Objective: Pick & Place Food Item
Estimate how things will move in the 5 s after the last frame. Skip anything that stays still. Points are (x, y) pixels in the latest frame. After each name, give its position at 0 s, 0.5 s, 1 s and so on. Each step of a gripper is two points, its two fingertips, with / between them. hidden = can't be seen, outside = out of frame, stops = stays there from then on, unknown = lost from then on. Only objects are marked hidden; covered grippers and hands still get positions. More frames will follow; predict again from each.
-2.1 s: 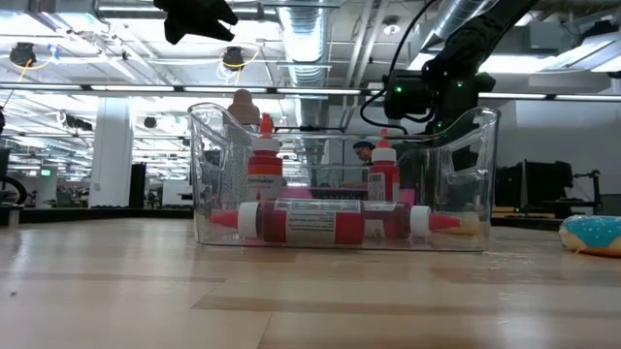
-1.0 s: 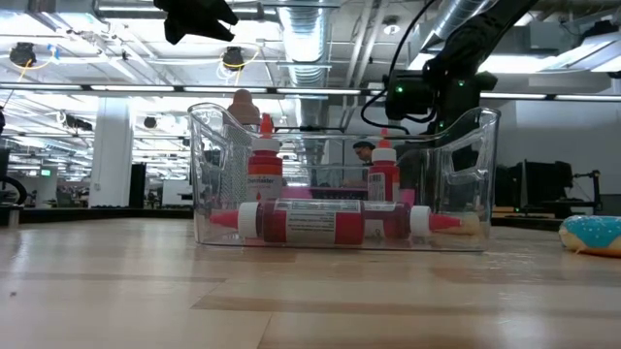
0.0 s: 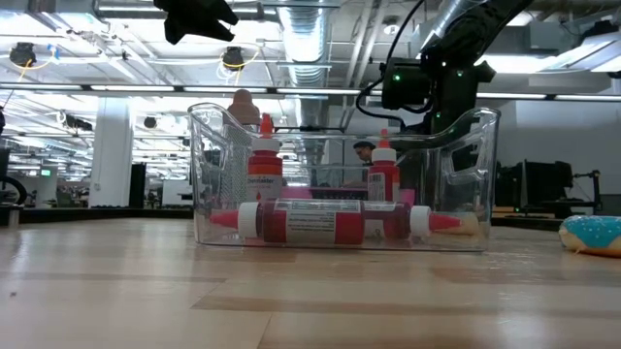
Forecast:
pale yellow donut: (453, 224) (453, 224) (453, 224) (453, 224) (439, 212) (398, 168) (372, 156) (345, 169) (346, 186) (343, 187) (339, 188)
robot's left gripper: (233, 39)/(237, 24) (233, 38)/(237, 23) (233, 38)/(237, 23) (233, 38)/(237, 23) (233, 38)/(237, 23) (233, 38)/(237, 23) (233, 38)/(237, 23) (232, 38)/(236, 23) (225, 29)/(228, 13) stops
robot's right gripper: (423, 212)/(444, 215) (425, 218)/(445, 221) (428, 222)/(446, 224) (430, 222)/(444, 224) (413, 207)/(426, 210) (374, 158)/(387, 163) (351, 144)/(362, 151) (320, 162)/(332, 168) (326, 181)/(341, 186) (326, 183)/(341, 189) (335, 179)/(349, 184)

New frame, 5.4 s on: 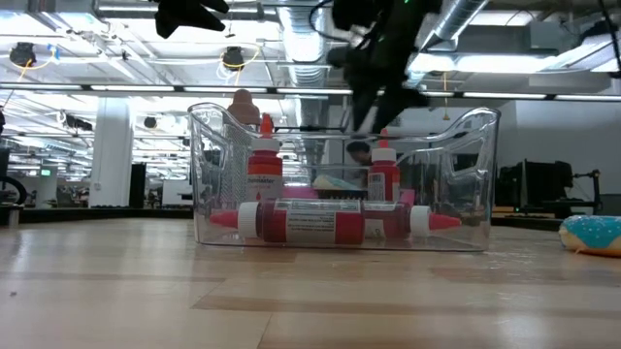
blue frosted donut: (610, 236) (610, 236) (610, 236) (610, 236) (610, 236) (597, 228) (531, 195) (467, 187) (403, 179) (360, 176) (358, 181)
robot's right gripper: (354, 134)/(369, 140) (485, 146)/(510, 152) (577, 171)/(609, 177) outside outside outside (526, 191)/(534, 191) (409, 137)/(416, 141) (365, 154)/(372, 158) (366, 185)/(373, 187) (364, 184)/(377, 187)

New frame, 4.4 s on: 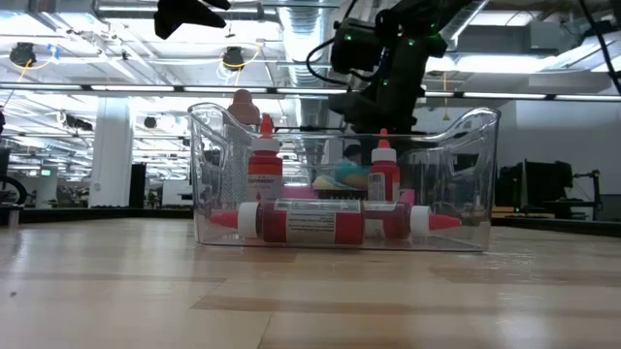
robot's left gripper: (226, 25)/(229, 9) (226, 23)/(229, 7) (226, 23)/(229, 7) (188, 25)/(190, 11) (191, 83)/(193, 72) (174, 94)/(173, 83) (170, 121)/(170, 110) (170, 150)/(170, 143) stops
robot's right gripper: (365, 183)/(372, 186) (365, 184)/(375, 187) (361, 170)/(382, 177) (426, 127)/(444, 129) (465, 117)/(483, 128) (448, 96)/(464, 112) (425, 92)/(435, 106) (396, 77)/(393, 96) (465, 99)/(457, 117) (482, 117)/(473, 129) (493, 171)/(486, 184)

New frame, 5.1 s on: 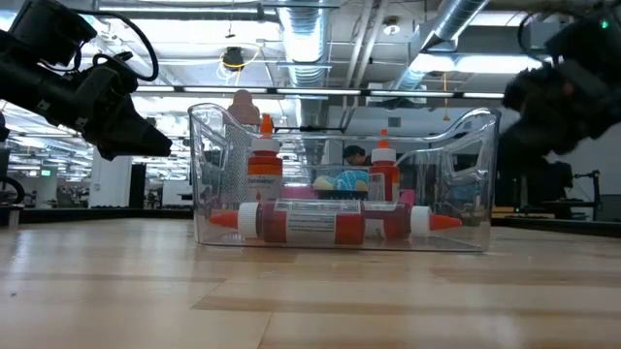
robot's right gripper: (485, 152)/(479, 167) (493, 95)/(479, 117) (526, 94)/(510, 113) (523, 112)/(509, 126) (513, 121)/(499, 126) stops

